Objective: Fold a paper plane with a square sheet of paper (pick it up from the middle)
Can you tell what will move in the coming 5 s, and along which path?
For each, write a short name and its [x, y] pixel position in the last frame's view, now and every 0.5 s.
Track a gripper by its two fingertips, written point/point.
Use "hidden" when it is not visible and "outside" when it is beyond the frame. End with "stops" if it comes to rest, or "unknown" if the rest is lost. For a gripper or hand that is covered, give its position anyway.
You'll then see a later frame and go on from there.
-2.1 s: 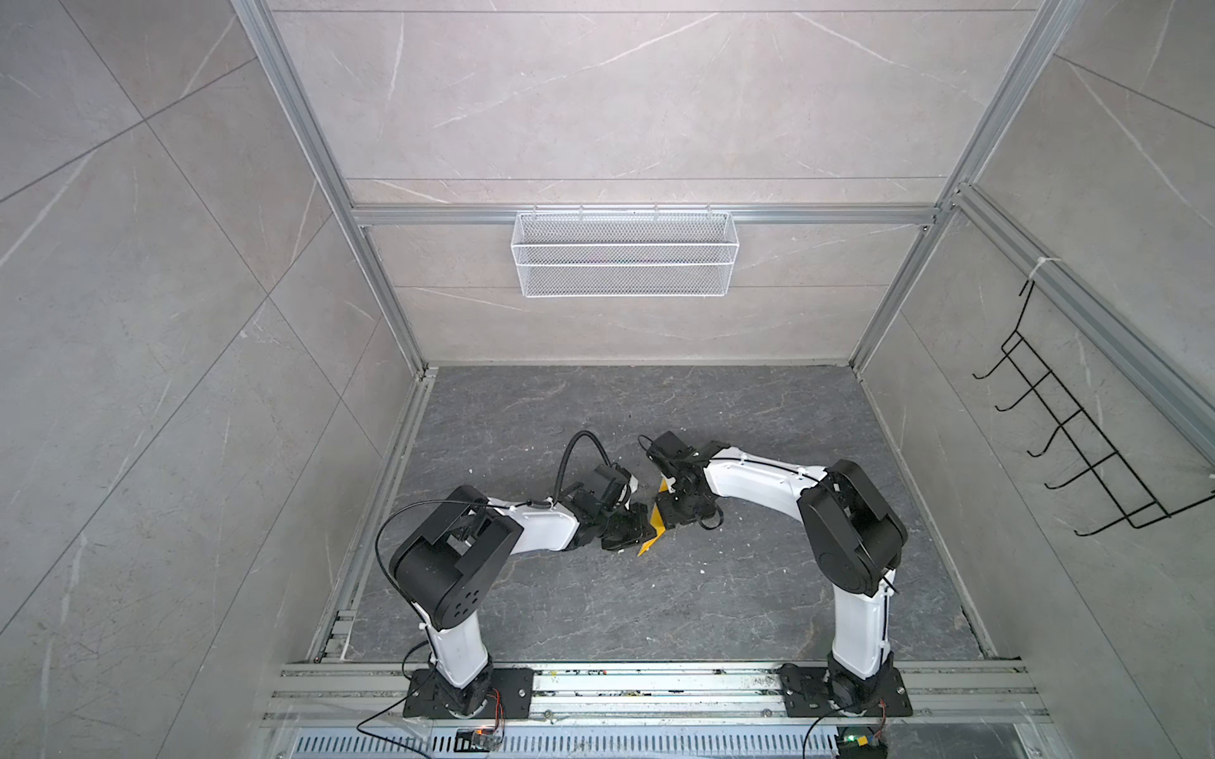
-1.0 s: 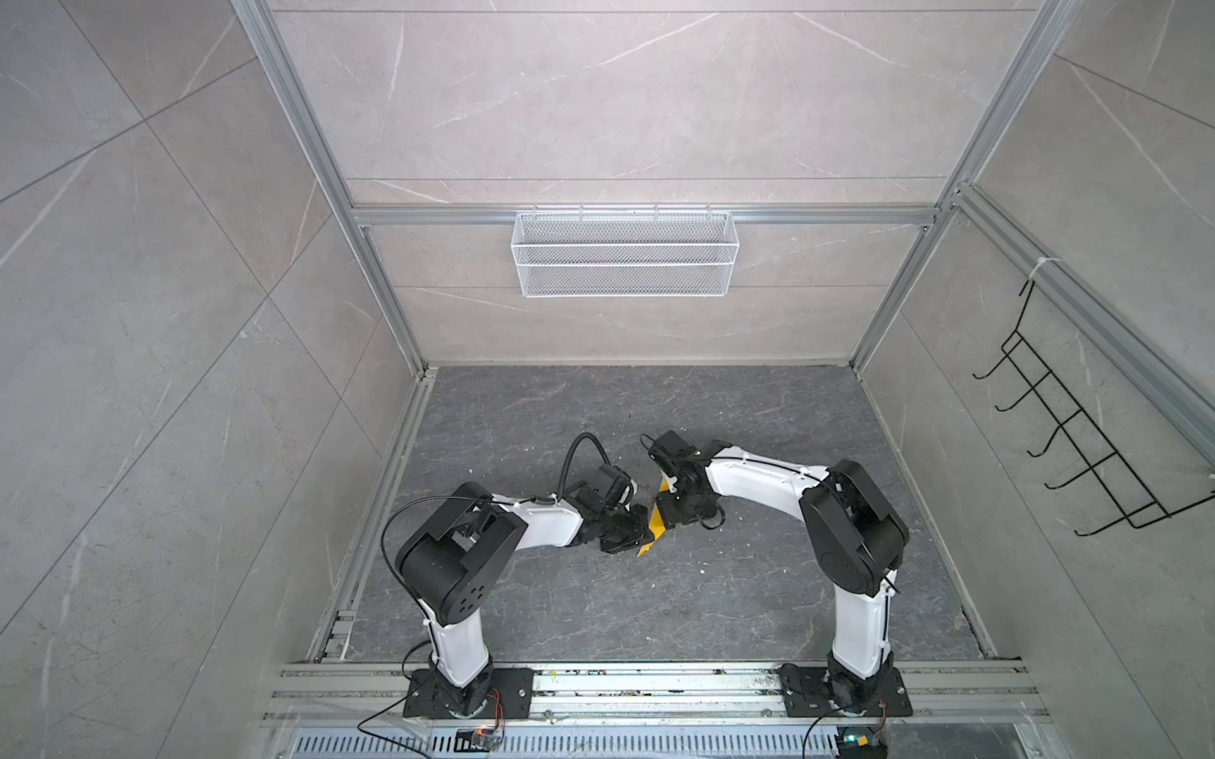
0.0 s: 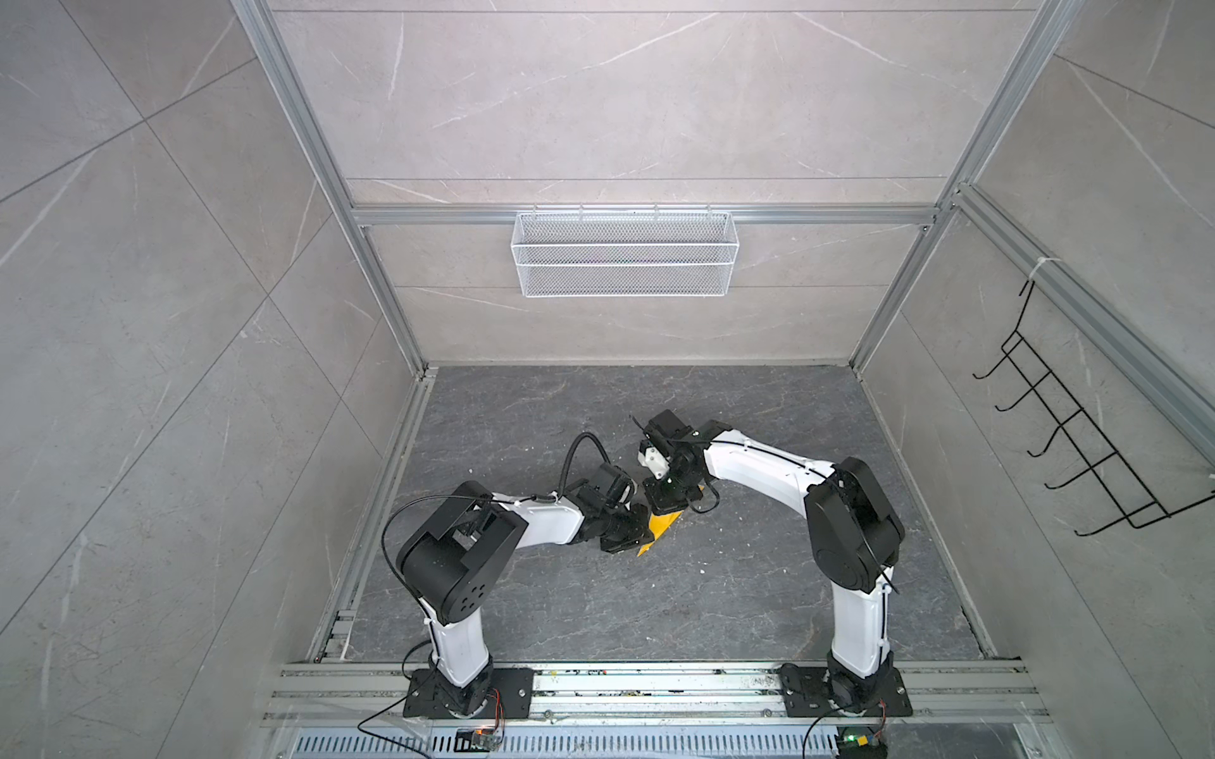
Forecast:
right gripper: [657, 512]/[653, 507] [661, 514]/[657, 508] [665, 516]/[662, 510] [661, 507]/[657, 501] [669, 503]/[665, 498] [673, 501]/[669, 496] [697, 484]/[693, 479] [675, 504]/[671, 499] [664, 521]/[660, 515] [672, 515]/[668, 509] [666, 511]/[663, 505]

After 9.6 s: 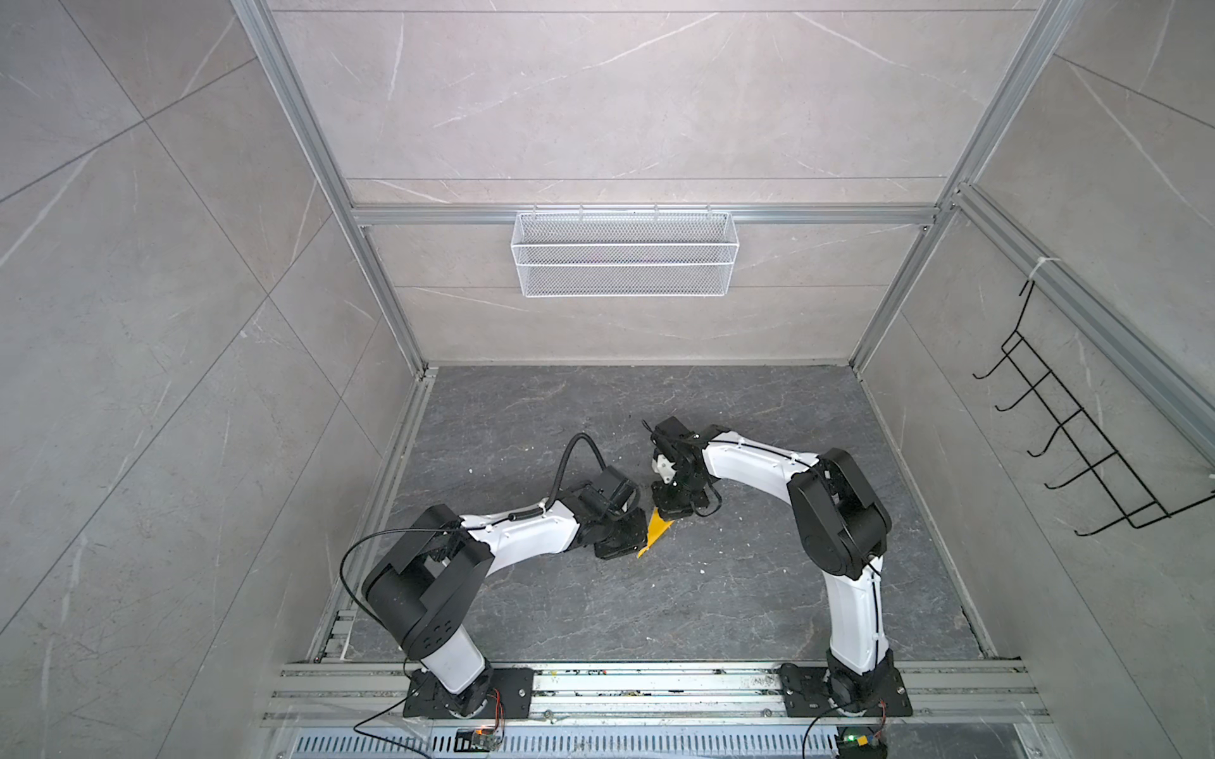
yellow folded paper: [668, 507] [668, 507] [668, 507] [668, 507] [668, 507] [668, 507] [669, 507] [666, 507] [646, 504] [609, 501] [626, 503]
left gripper: [644, 546]/[645, 541] [645, 546]/[647, 541] [647, 546]/[649, 541] [647, 537]/[653, 531] [603, 504]/[603, 491] [566, 516]/[557, 494] [566, 521]/[556, 496] [565, 521]/[555, 496] [567, 514]/[559, 491] [573, 501]/[571, 482] [611, 501]/[609, 486]
right gripper: [664, 518]/[661, 512] [677, 507]/[672, 501] [689, 495]/[683, 490] [710, 472]/[704, 467] [682, 498]/[673, 491] [661, 512]/[647, 508] [665, 514]/[652, 508] [664, 509]/[653, 504] [650, 497]/[642, 493] [623, 495]/[623, 488] [638, 497]/[638, 491]

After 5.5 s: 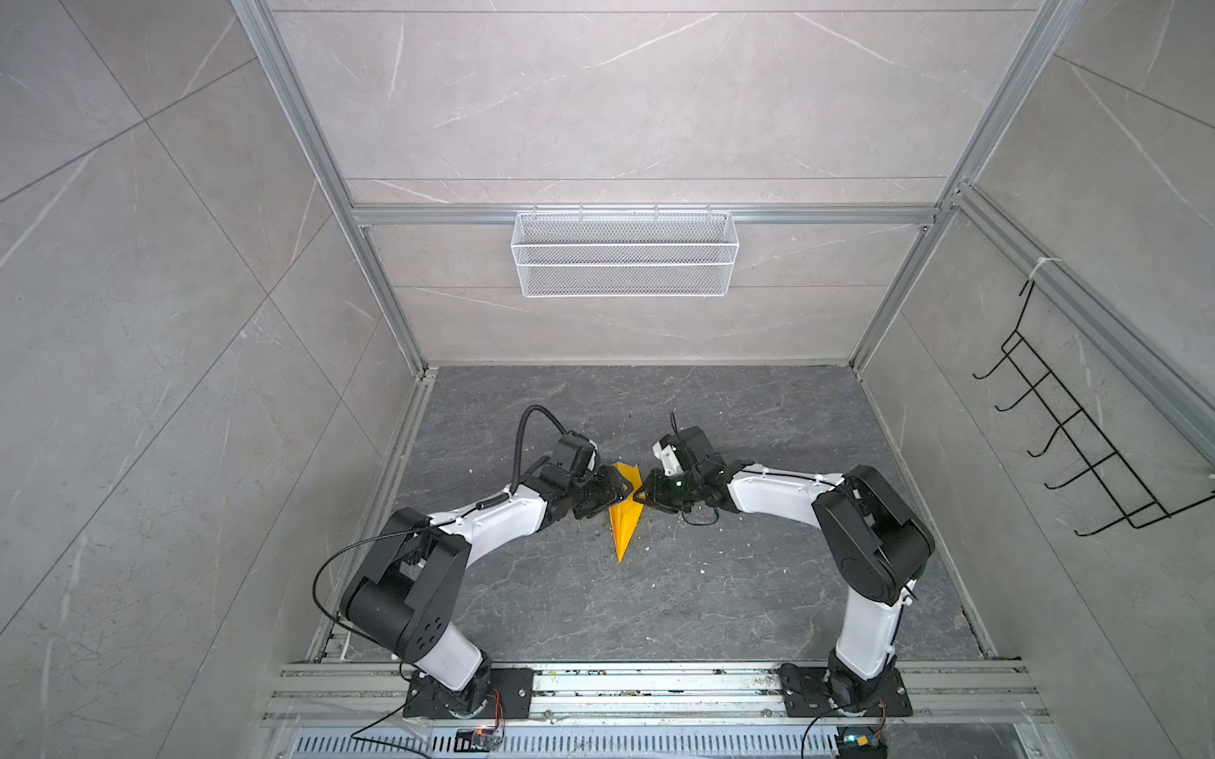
left gripper: [628, 495]/[626, 486] [625, 499]/[623, 491] [625, 503]/[623, 495] [622, 502]/[620, 495] [619, 501]/[617, 494] [619, 504]/[617, 496] [624, 511]/[622, 503] [625, 517]/[623, 509] [623, 521]/[622, 514] [619, 524]/[620, 516] [610, 524]/[614, 518]

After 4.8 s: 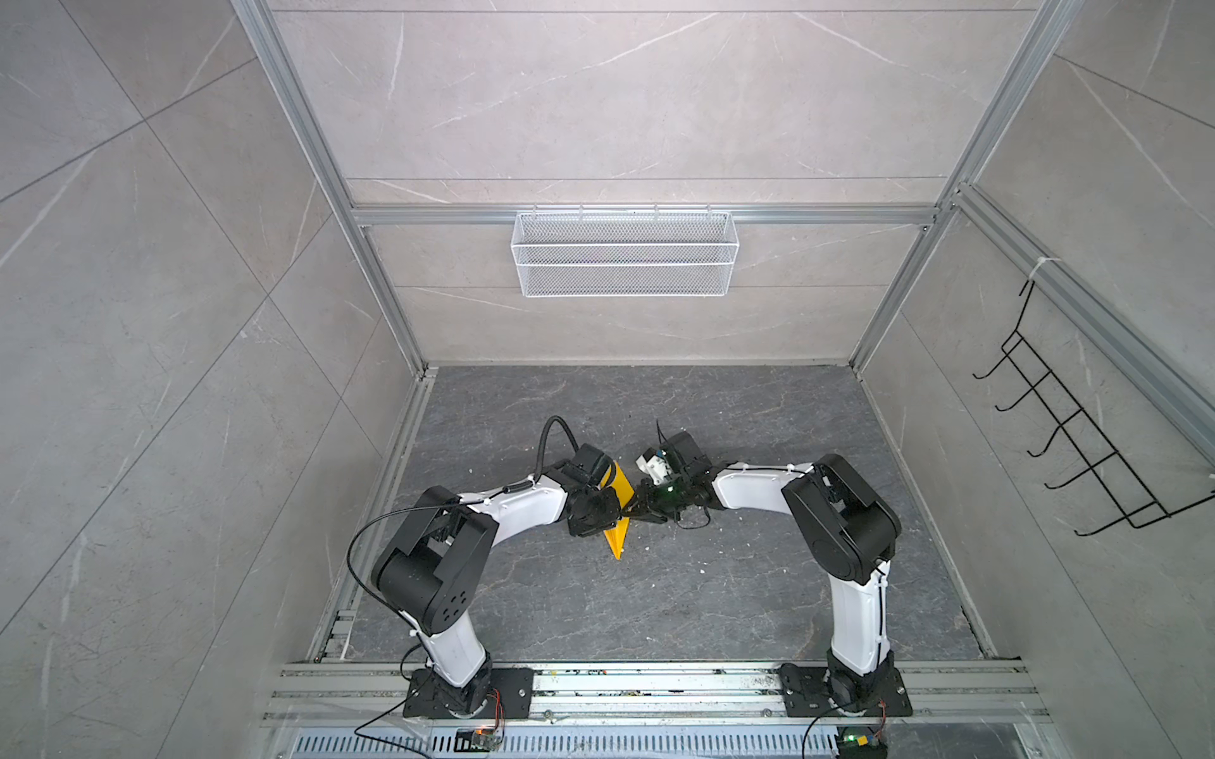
yellow folded paper: [613, 505] [603, 508] [595, 511] [593, 512] [601, 499] [616, 475] [620, 470] stops
left gripper: [617, 524]/[619, 516] [599, 524]/[606, 520] [587, 525]/[597, 523] [584, 527]/[595, 526] [591, 515]/[602, 515] [606, 492]/[618, 492] [607, 485]/[621, 484] [606, 460]/[624, 457] [517, 487]/[538, 482] [488, 507]/[506, 502] [495, 514]/[513, 509]
right gripper: [625, 514]/[626, 509] [635, 504]/[637, 497] [642, 498]/[644, 490] [643, 499]/[645, 491] [652, 497]/[654, 489] [669, 494]/[669, 485] [681, 485]/[681, 474] [697, 462]/[697, 444] [745, 468]/[745, 447] [766, 492]/[766, 472] [761, 495]/[761, 478]

